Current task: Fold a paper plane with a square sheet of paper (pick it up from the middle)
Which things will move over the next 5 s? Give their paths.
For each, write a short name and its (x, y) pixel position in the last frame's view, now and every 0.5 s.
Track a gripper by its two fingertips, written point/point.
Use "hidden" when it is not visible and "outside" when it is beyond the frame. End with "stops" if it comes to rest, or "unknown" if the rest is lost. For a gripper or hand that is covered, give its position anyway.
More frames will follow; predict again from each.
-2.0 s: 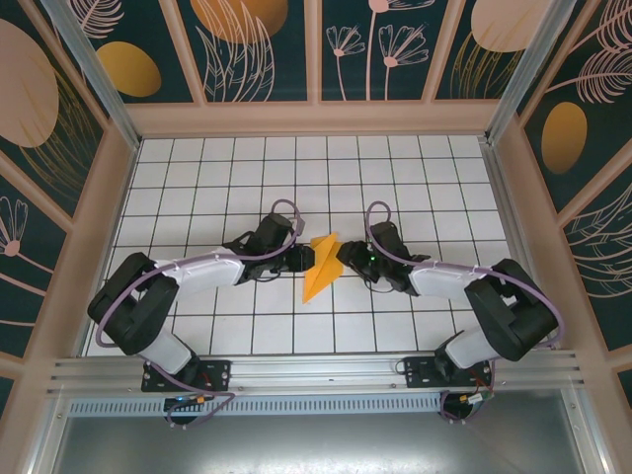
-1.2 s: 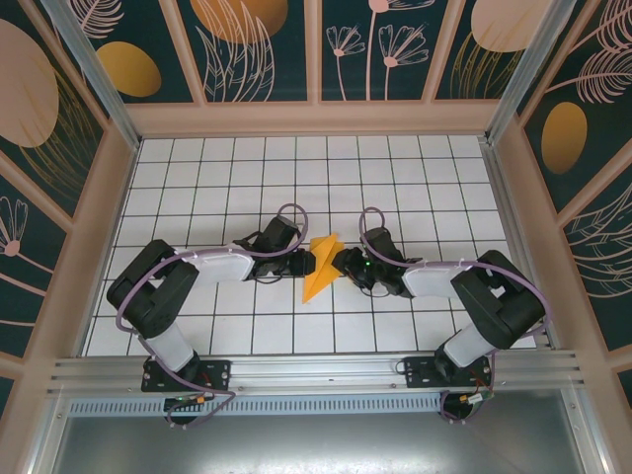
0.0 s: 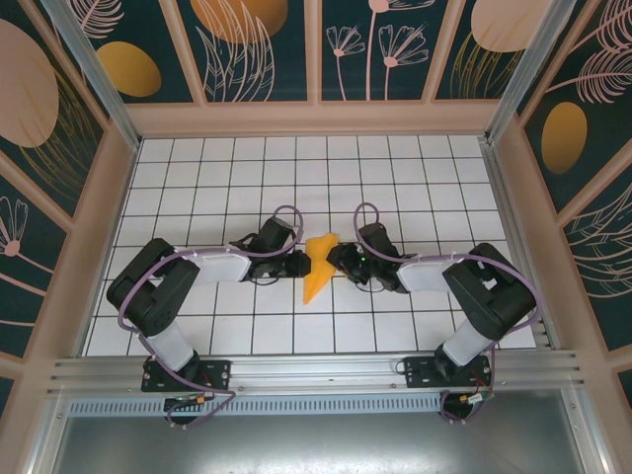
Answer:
orange folded paper: (320, 265) (320, 265) (319, 265) (319, 262) (318, 260) (317, 258) (314, 256) (311, 256) (308, 259) stops
robot's left gripper: (303, 268)/(309, 268) (304, 269)/(310, 269) (304, 269)/(309, 269) (304, 269)/(309, 269) (303, 269)/(308, 269) (292, 254)/(299, 254) (248, 243)/(259, 240) (218, 248)/(230, 241) (219, 251)/(232, 243) (233, 255)/(248, 249) (244, 257)/(260, 251)
robot's right gripper: (329, 259)/(338, 267) (328, 258)/(337, 265) (326, 254)/(334, 262) (320, 252)/(328, 259) (316, 256)/(320, 258) (321, 238)/(321, 239) (339, 227)/(340, 227) (311, 248)/(316, 246) (282, 242)/(304, 242) (322, 243)/(328, 245) (312, 259)/(314, 260)

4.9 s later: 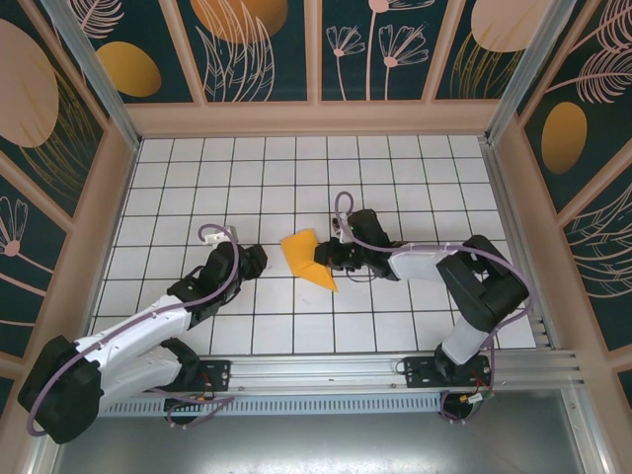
robot's left gripper: (244, 257)/(259, 251) (252, 258)/(269, 253) (277, 255)/(294, 250) (283, 257)/(299, 251) (289, 257)/(303, 249) (291, 262)/(304, 254) (294, 262)/(306, 254) (300, 258)/(308, 252) (303, 253)/(304, 252) stops
robot's right gripper: (312, 257)/(314, 258) (316, 264)/(319, 265) (321, 263)/(323, 265) (321, 263)/(323, 265) (321, 262)/(323, 265) (321, 262)/(323, 265) (320, 262)/(322, 265) (320, 262)/(322, 265) (327, 251)/(335, 255) (308, 280)/(322, 273) (319, 279)/(327, 273)

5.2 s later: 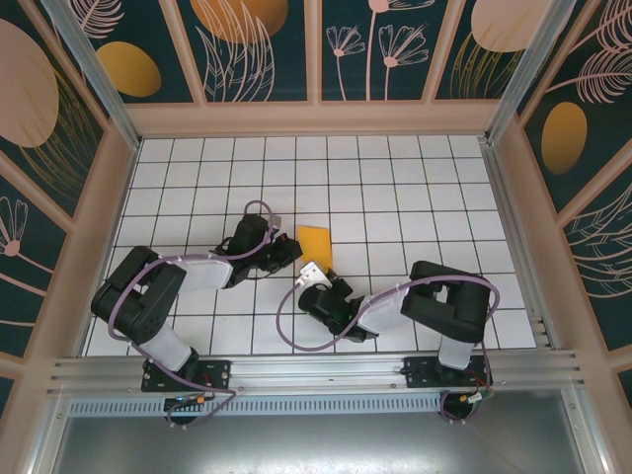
robot's left gripper: (302, 252)/(303, 251) (302, 252)/(303, 251) (295, 250)/(301, 246) (275, 242)/(288, 234) (274, 243)/(288, 235) (274, 246)/(288, 238) (275, 250)/(288, 242) (283, 251)/(293, 245) (296, 252)/(304, 248) (301, 255)/(309, 250) (307, 260)/(315, 255)
robot's right gripper: (319, 277)/(325, 271) (323, 272)/(325, 271) (321, 270)/(321, 270) (318, 271)/(318, 270) (316, 272)/(317, 272) stops

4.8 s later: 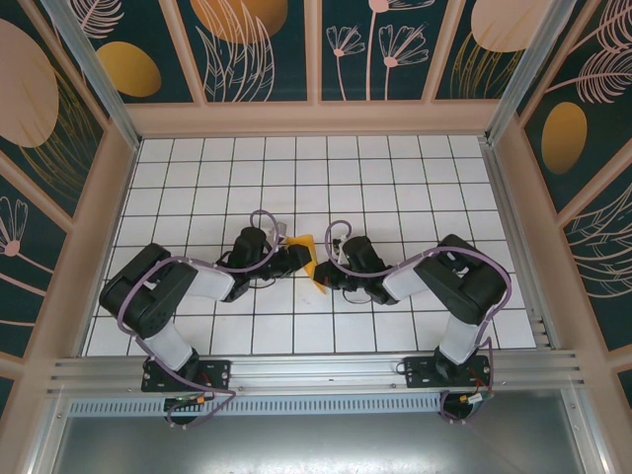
robot's right gripper: (313, 275)/(313, 275) (312, 275)/(313, 275) (311, 274)/(313, 275) (315, 273)/(318, 274) (316, 281)/(317, 281) (316, 280)/(317, 280) (313, 288)/(315, 288) (312, 289)/(315, 289) (316, 292)/(318, 292) stops

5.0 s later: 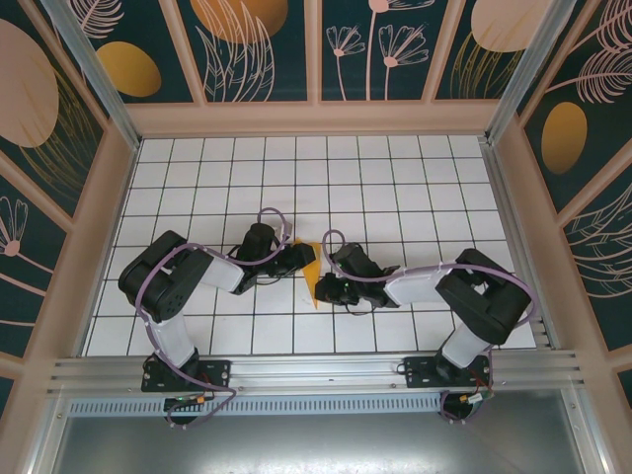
robot's left gripper: (309, 261)/(317, 256) (310, 261)/(317, 256) (309, 261)/(317, 256) (309, 261)/(317, 257) (309, 261)/(316, 257) (310, 261)/(316, 257) (308, 260)/(316, 255) (310, 247)/(319, 243) (310, 260)/(319, 255) (302, 250)/(313, 245) (296, 242)/(308, 236)
robot's right gripper: (316, 295)/(319, 295) (312, 283)/(313, 283) (306, 287)/(307, 288) (309, 293)/(310, 293) (305, 303)/(306, 303) stops

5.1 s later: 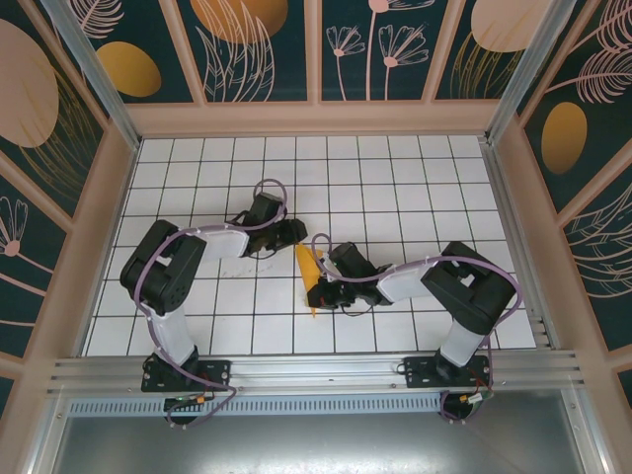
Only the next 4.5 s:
robot's left gripper: (292, 239)/(304, 233) (296, 236)/(301, 234) (310, 253)/(314, 251) stops

